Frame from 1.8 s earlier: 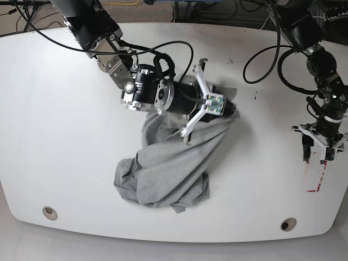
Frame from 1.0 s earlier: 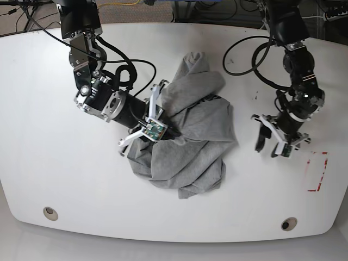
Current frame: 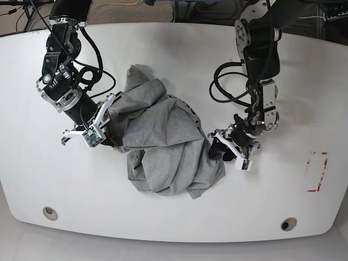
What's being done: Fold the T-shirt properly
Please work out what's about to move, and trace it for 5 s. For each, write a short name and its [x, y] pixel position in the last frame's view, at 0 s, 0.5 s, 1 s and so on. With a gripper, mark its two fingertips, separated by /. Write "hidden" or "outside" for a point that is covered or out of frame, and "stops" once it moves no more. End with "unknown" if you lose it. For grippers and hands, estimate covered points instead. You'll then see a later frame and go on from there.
grey T-shirt: [166, 136] [165, 136] [162, 136] [160, 139] [162, 145] [167, 158] [186, 187] [203, 224] [209, 224] [207, 222] [207, 215]
robot's left gripper: [226, 162]/[214, 159] [217, 163]/[205, 161] [211, 160]/[210, 160] [222, 159]/[221, 159] [243, 156]/[242, 156] [270, 174]/[268, 174] [291, 220]/[289, 219] outside outside outside outside
robot's right gripper: [117, 145]/[116, 146] [117, 145]/[116, 146] [116, 145]/[115, 146] [105, 148]/[103, 149] [91, 152]/[90, 153] [85, 177]/[83, 178] [88, 221]/[86, 221] outside outside outside outside

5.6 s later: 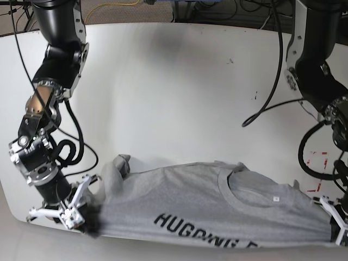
grey T-shirt: [207, 206] [196, 156] [198, 129] [201, 122] [204, 114] [207, 108] [206, 109] [196, 115] [193, 117] stops
robot's left gripper: [336, 244]/[335, 244] [316, 156]/[315, 156] [322, 95]/[321, 95] [330, 69]/[329, 69] [332, 61]/[328, 60] [337, 61]/[325, 58] [340, 67]/[323, 63] [339, 102]/[325, 100] [335, 119]/[317, 115] [334, 133]/[316, 129] [336, 142]/[318, 139]
robot's right gripper: [82, 232]/[80, 233] [99, 163]/[97, 164] [107, 121]/[105, 122] [109, 109]/[107, 110] [110, 96]/[109, 97] [109, 91]/[108, 92] [108, 91]/[107, 92] [102, 122]/[101, 123] [111, 132]/[94, 140] [115, 130]/[86, 144] [104, 107]/[74, 108]

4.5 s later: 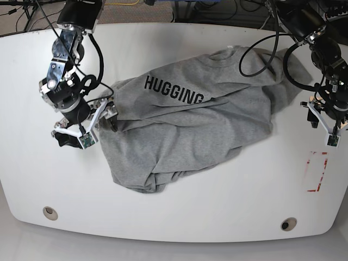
robot's left gripper: [334, 133]/[316, 129] [336, 142]/[318, 139] [336, 148]/[318, 146] [333, 146]/[316, 143] [323, 149]/[306, 147] [288, 149]/[272, 145] [275, 141]/[259, 137] [270, 137]/[255, 134] [261, 139]/[246, 135] [247, 141]/[232, 136] [231, 136]/[229, 135]
robot's right gripper: [115, 130]/[86, 144] [104, 107]/[74, 108] [114, 94]/[89, 92] [124, 93]/[106, 92] [119, 92]/[117, 92] [118, 91]/[117, 91] [114, 92]/[113, 92] [114, 92]/[113, 92] [118, 93]/[117, 93] stops

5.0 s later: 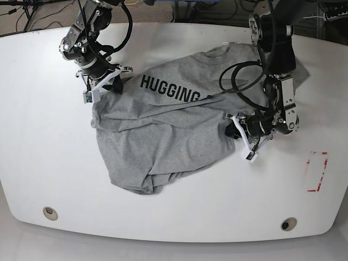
grey T-shirt: [188, 116] [200, 115] [213, 115] [225, 119] [233, 154] [232, 216] [242, 228] [229, 183] [221, 141] [223, 125] [223, 114]
robot's left gripper: [231, 136]/[229, 135] [249, 139]/[248, 138] [288, 145]/[287, 145] [318, 152]/[317, 152] [333, 192]/[332, 192] outside outside [330, 189]/[329, 189] [308, 115]/[307, 115] [312, 95]/[312, 95] [314, 84]/[313, 83]
robot's right gripper: [118, 93]/[117, 93] [117, 91]/[116, 91] [111, 99]/[110, 99] [120, 128]/[118, 128] [110, 183]/[109, 184] [99, 259]/[97, 260] outside [102, 188]/[101, 189] [114, 109]/[113, 110] [115, 86]/[114, 87] [120, 73]/[119, 73]

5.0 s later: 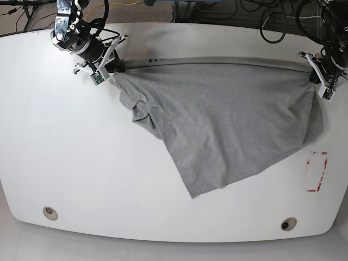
grey T-shirt: [223, 114] [224, 113] [220, 108] [220, 108] [221, 108] [221, 108] [221, 108] [222, 108] [226, 105] [233, 105] [233, 117]
robot's left gripper: [314, 84]/[313, 83] [315, 82]/[314, 82] [324, 86]/[309, 79] [346, 124]/[330, 120] [333, 154]/[318, 152] [306, 148]/[293, 147] [299, 147]/[286, 145] [293, 143]/[290, 143] [297, 137]/[297, 137] [316, 144]/[316, 144] [322, 163]/[321, 163]
robot's right gripper: [120, 73]/[119, 73] [123, 69]/[122, 70] [121, 68]/[120, 69] [126, 68]/[124, 68] [128, 70]/[126, 70] [127, 73]/[126, 73] [127, 74]/[126, 75] [127, 74]/[126, 75] [127, 76]/[126, 77] [126, 83]/[125, 84] [112, 118]/[111, 119]

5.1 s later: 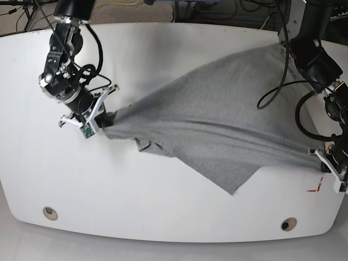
grey T-shirt: [233, 120] [215, 169] [182, 220] [182, 215] [168, 170] [161, 150] [160, 147] stops
robot's left gripper: [325, 172]/[325, 172] outside/[347, 218] outside outside [346, 149]/[346, 149] [331, 114]/[331, 114] [302, 137]/[300, 136] [268, 155]/[251, 149] [229, 166]/[213, 161] [215, 155]/[200, 150] [215, 151]/[208, 148]
robot's right gripper: [107, 130]/[106, 130] [76, 193]/[74, 194] [41, 257]/[39, 258] [46, 215]/[45, 216] [78, 133]/[76, 133] [94, 89]/[93, 90] [94, 89]/[93, 90] [97, 92]/[96, 93] stops

